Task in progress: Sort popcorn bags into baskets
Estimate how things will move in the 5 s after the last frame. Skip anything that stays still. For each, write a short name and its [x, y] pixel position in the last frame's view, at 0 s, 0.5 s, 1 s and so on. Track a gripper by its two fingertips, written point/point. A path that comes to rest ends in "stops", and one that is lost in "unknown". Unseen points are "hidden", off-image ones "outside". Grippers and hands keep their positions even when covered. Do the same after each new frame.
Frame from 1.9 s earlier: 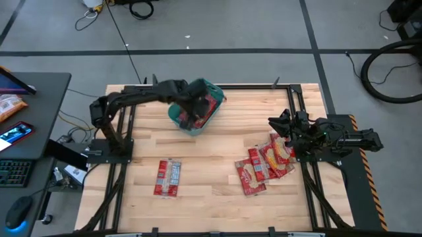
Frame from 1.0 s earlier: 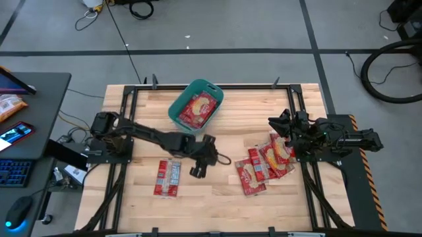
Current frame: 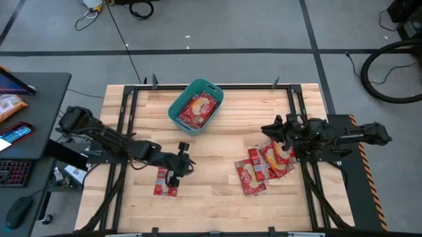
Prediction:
red popcorn bag: [283, 148] [283, 148] [283, 148] [283, 148] [284, 148] [283, 146] [270, 139] [240, 128] [204, 117] [195, 112] [195, 110]
robot's left gripper: [196, 164]/[195, 171] [193, 158]/[191, 165] [190, 154]/[189, 161] [190, 154]/[189, 161] [190, 154]/[189, 161] [189, 154]/[189, 161] [189, 154]/[188, 161] [189, 153]/[189, 160] [185, 168]/[182, 175] [182, 173]/[179, 179] [183, 172]/[179, 179]
robot's right gripper: [261, 131]/[260, 128] [250, 142]/[252, 140] [264, 147]/[267, 144] [277, 151]/[283, 146] [272, 154]/[280, 147] [277, 153]/[282, 149] [275, 146]/[275, 145] [240, 128]/[240, 127] [206, 119]/[206, 117] [200, 111]/[198, 109] [207, 103]/[204, 97]

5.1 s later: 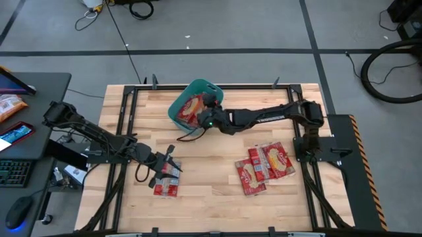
red popcorn bag: [278, 159] [278, 159] [278, 159] [278, 159] [278, 159] [278, 160] [277, 159] [270, 155] [263, 152] [242, 138] [217, 123]
robot's left gripper: [183, 172]/[179, 179] [184, 169]/[181, 176] [186, 161]/[184, 168] [188, 159]/[186, 166] [190, 148]/[189, 155] [190, 147]/[189, 154] [190, 147]/[189, 154] [190, 147]/[189, 154] [190, 147]/[189, 154] [190, 149]/[189, 156] [186, 162]/[184, 169]
robot's right gripper: [206, 103]/[205, 97] [215, 124]/[215, 116] [224, 149]/[227, 140] [235, 163]/[239, 155] [248, 170]/[254, 162] [267, 171]/[275, 165] [270, 168]/[278, 162] [275, 166]/[276, 165] [266, 159]/[267, 158] [246, 136]/[246, 136] [220, 122]/[220, 121]

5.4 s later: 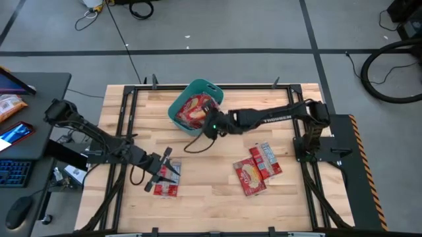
red popcorn bag: [250, 176] [250, 176] [250, 176] [250, 176] [250, 176] [250, 176] [250, 176] [250, 176] [245, 174] [223, 164] [215, 160]
robot's left gripper: [180, 176]/[177, 183] [180, 177]/[176, 184] [180, 177]/[176, 184] [183, 167]/[181, 174] [186, 147]/[187, 153] [190, 141]/[189, 148] [190, 136]/[190, 143] [190, 136]/[190, 143] [190, 136]/[190, 143] [190, 136]/[190, 144] [191, 149]/[189, 156]
robot's right gripper: [206, 114]/[206, 114] [200, 99]/[200, 98] [207, 94]/[206, 89] [210, 124]/[210, 119] [217, 157]/[218, 152] [234, 162]/[236, 157] [242, 165]/[247, 157] [253, 169]/[259, 162] [249, 187]/[253, 179] [222, 173]/[223, 165] [227, 167]/[227, 159]

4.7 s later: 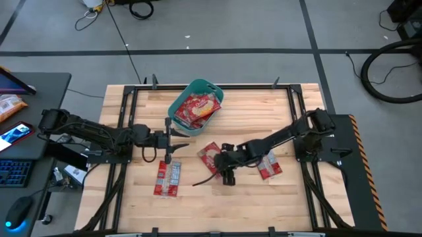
red popcorn bag: [214, 160] [215, 160] [215, 160] [216, 160] [216, 160] [216, 160] [216, 160] [215, 154] [214, 146] [215, 135] [213, 124]
robot's left gripper: [190, 137]/[190, 144] [193, 156]/[191, 162] [198, 159]/[197, 166] [200, 157]/[199, 165] [199, 157]/[198, 165] [207, 160]/[204, 166] [207, 159]/[205, 163] [205, 157]/[205, 157] [205, 149]/[204, 149] [207, 142]/[208, 143] [208, 124]/[208, 125]
robot's right gripper: [217, 174]/[217, 166] [231, 163]/[232, 155] [232, 158]/[233, 150] [227, 141]/[228, 133] [226, 130]/[228, 122] [226, 130]/[228, 122] [226, 133]/[227, 125] [226, 133]/[228, 125] [226, 134]/[228, 126] [226, 134]/[228, 126] [230, 130]/[232, 122]

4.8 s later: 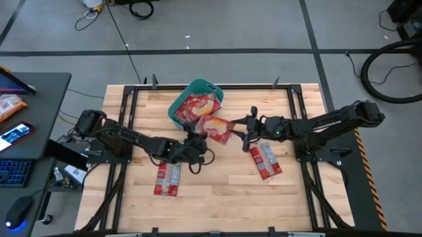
red popcorn bag: [215, 128] [211, 118] [207, 108] [205, 102] [201, 101] [199, 101] [194, 102] stops
red popcorn bag: [266, 161] [266, 161] [266, 161] [266, 161] [266, 161] [266, 161] [266, 161] [266, 161] [266, 161] [256, 162] [245, 163]
robot's left gripper: [207, 133]/[207, 134] [200, 114]/[200, 114] [194, 101]/[198, 106] [212, 108]/[214, 115] [207, 96]/[210, 102] [218, 107]/[220, 113] [211, 120]/[213, 127] [205, 129]/[206, 136] [194, 128]/[195, 135] [184, 125]/[185, 132] [184, 126]/[185, 133]
robot's right gripper: [228, 130]/[230, 122] [231, 131]/[233, 123] [231, 130]/[233, 123] [231, 134]/[232, 126] [231, 136]/[231, 127] [231, 136]/[232, 128] [225, 148]/[225, 140] [223, 156]/[225, 150] [229, 156]/[232, 150] [246, 157]/[250, 152] [264, 157]/[268, 152]

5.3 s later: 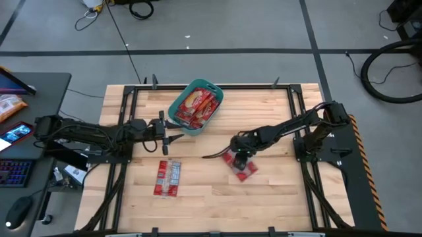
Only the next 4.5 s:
red popcorn bag: [239, 163] [229, 165] [228, 165] [228, 165] [228, 165] [228, 165] [227, 163] [218, 161] [209, 164] [210, 160]
robot's left gripper: [184, 127]/[185, 134] [186, 139]/[186, 146] [190, 149]/[189, 156] [199, 152]/[198, 159] [207, 152]/[206, 159] [207, 156]/[206, 163] [206, 158]/[205, 166] [208, 156]/[206, 168] [208, 155]/[207, 163] [208, 158]/[208, 159]
robot's right gripper: [237, 161]/[240, 156] [235, 155]/[237, 148] [241, 166]/[242, 159] [237, 182]/[235, 175] [238, 183]/[235, 173] [237, 180]/[235, 174] [232, 176]/[232, 176] [223, 168]/[223, 168] [211, 168]/[211, 168] [214, 168]/[214, 162]

